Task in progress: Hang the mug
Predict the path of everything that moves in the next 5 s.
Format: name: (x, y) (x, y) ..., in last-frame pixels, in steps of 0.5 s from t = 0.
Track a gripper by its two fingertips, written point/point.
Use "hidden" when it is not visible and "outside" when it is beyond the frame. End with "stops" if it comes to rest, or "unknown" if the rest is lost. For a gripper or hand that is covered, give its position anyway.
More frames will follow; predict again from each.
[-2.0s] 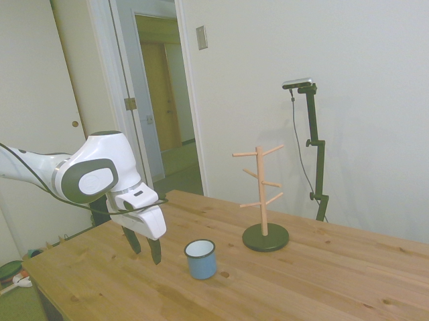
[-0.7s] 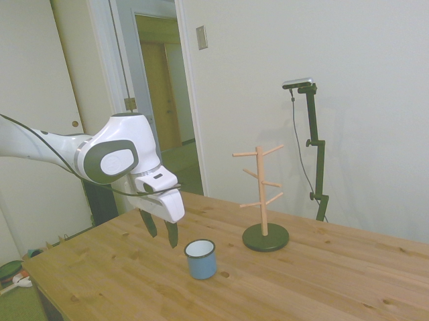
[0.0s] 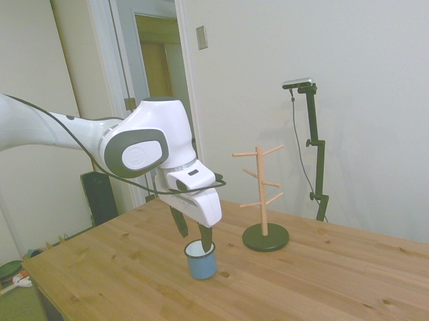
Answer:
blue enamel mug: (201, 259) (201, 259) (201, 259) (201, 260) (202, 260) (201, 260) (200, 259) (198, 258) (195, 258) (197, 254) (200, 245)
gripper: (209, 249)/(189, 235) (227, 257)/(207, 240) (231, 264)/(211, 248) (228, 267)/(208, 251) (227, 270)/(208, 255) (223, 270)/(204, 255) (213, 268)/(201, 258) (206, 264)/(201, 260) (204, 262)/(204, 262) (207, 257)/(207, 257) (209, 249)/(209, 249)

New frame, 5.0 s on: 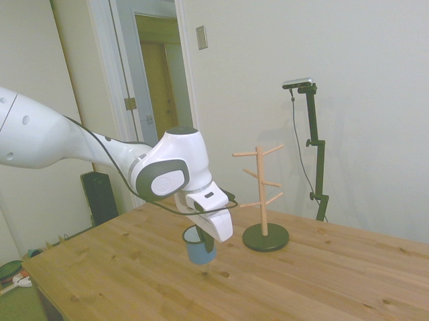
blue enamel mug: (200, 245) (202, 242) (207, 237) (217, 231) (235, 227) (245, 223) (249, 219) (246, 217) (244, 217) (242, 217) (238, 216)
gripper: (209, 249)/(209, 249) (212, 247)/(212, 247) (217, 239)/(217, 239) (225, 238)/(225, 238) (245, 234)/(245, 234) (257, 232)/(257, 232) (262, 226)/(262, 226) (254, 222)/(254, 222) (249, 221)/(249, 221) stops

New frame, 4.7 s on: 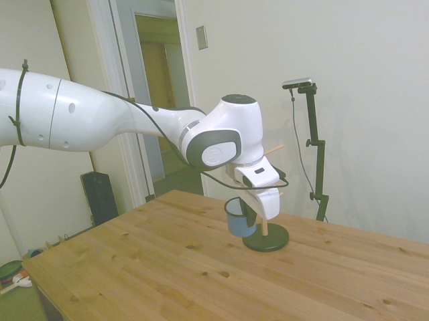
blue enamel mug: (241, 217) (237, 216) (238, 214) (243, 211) (253, 211) (262, 212) (268, 213) (273, 215) (268, 215) (260, 216) (255, 223)
gripper: (250, 224)/(250, 224) (247, 224)/(247, 224) (245, 222)/(245, 222) (253, 217)/(253, 217) (264, 214)/(264, 214) (272, 217)/(272, 217) (280, 218)/(280, 218) (283, 221)/(283, 221) (278, 224)/(278, 224) (269, 219)/(269, 219) (269, 220)/(263, 214)

